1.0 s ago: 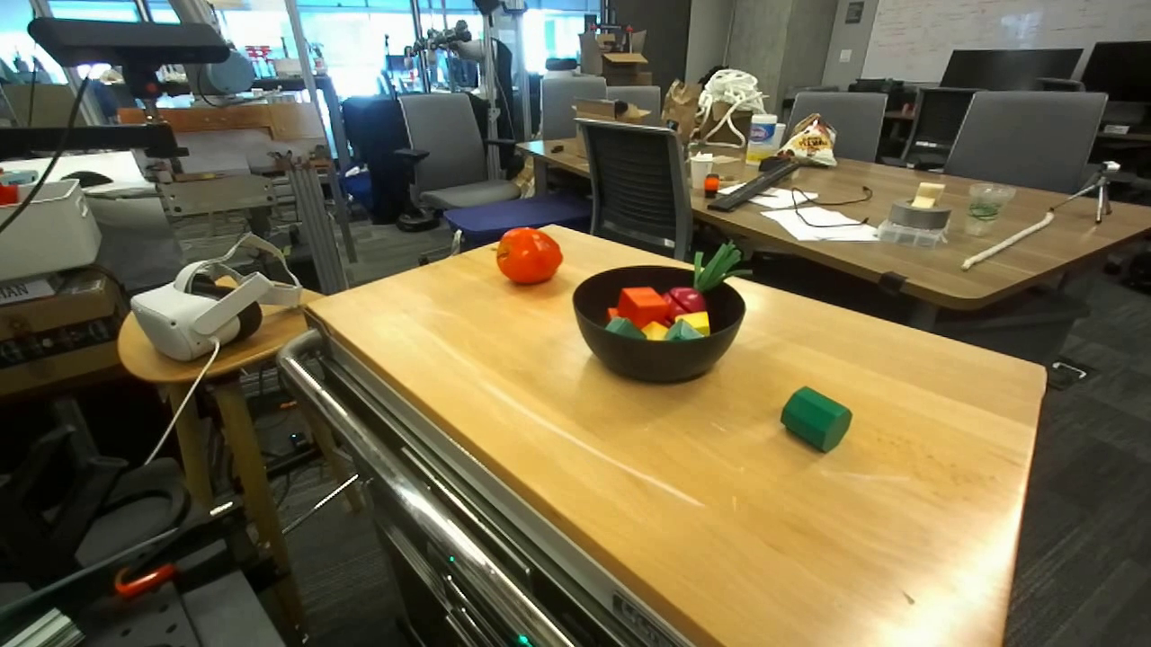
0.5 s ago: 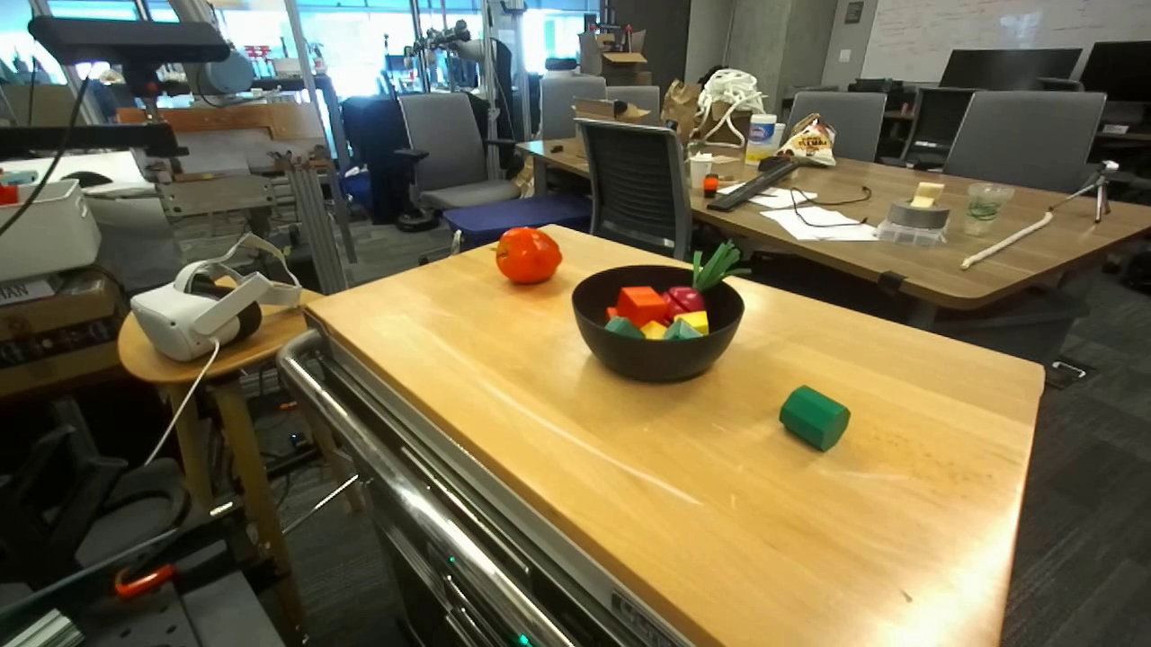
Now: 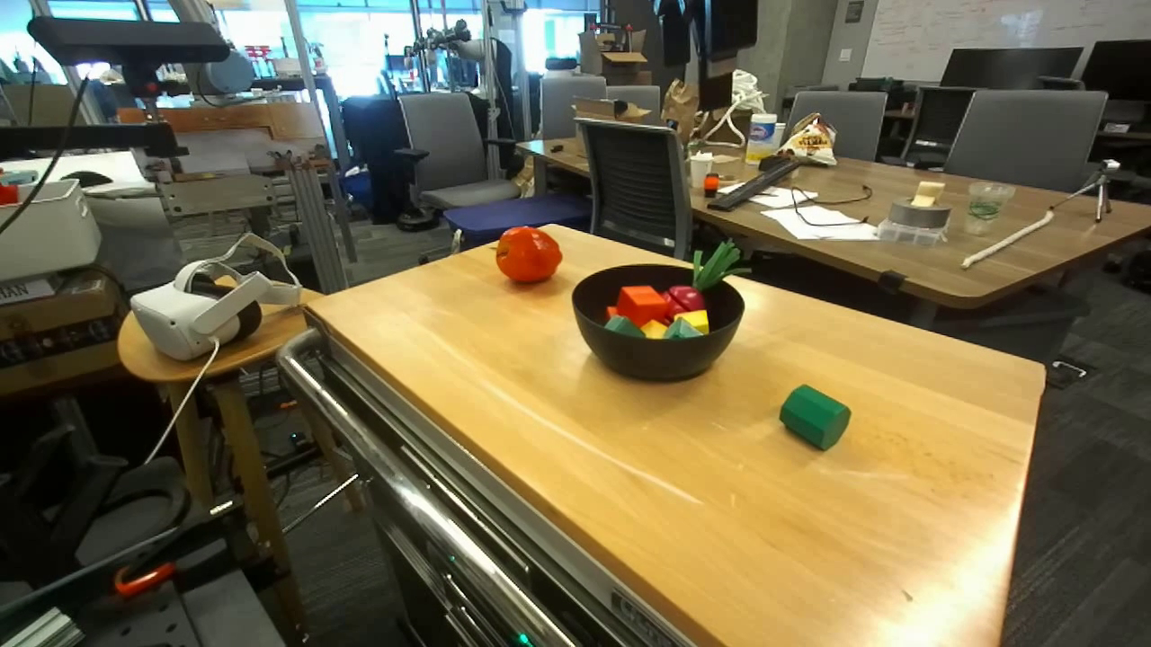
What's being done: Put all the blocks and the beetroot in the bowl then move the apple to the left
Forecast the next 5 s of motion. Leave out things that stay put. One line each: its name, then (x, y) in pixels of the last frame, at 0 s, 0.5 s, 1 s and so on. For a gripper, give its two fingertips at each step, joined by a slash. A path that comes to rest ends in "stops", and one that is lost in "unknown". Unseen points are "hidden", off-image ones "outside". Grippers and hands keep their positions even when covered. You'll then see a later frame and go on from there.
green cylindrical block: (815, 417) (815, 417) (815, 417) (815, 417) (815, 417) (820, 408) (817, 338) (763, 195) (691, 243) (624, 288) (624, 288)
gripper: (716, 111)/(679, 72) (743, 126)/(716, 67) (860, 300)/(808, 236) (837, 388)/(786, 328) (830, 430)/(780, 369) (812, 448)/(786, 413) (850, 373)/(821, 344) (734, 201)/(708, 187) (634, 246)/(618, 228) (643, 254)/(617, 224) (638, 146)/(615, 104)

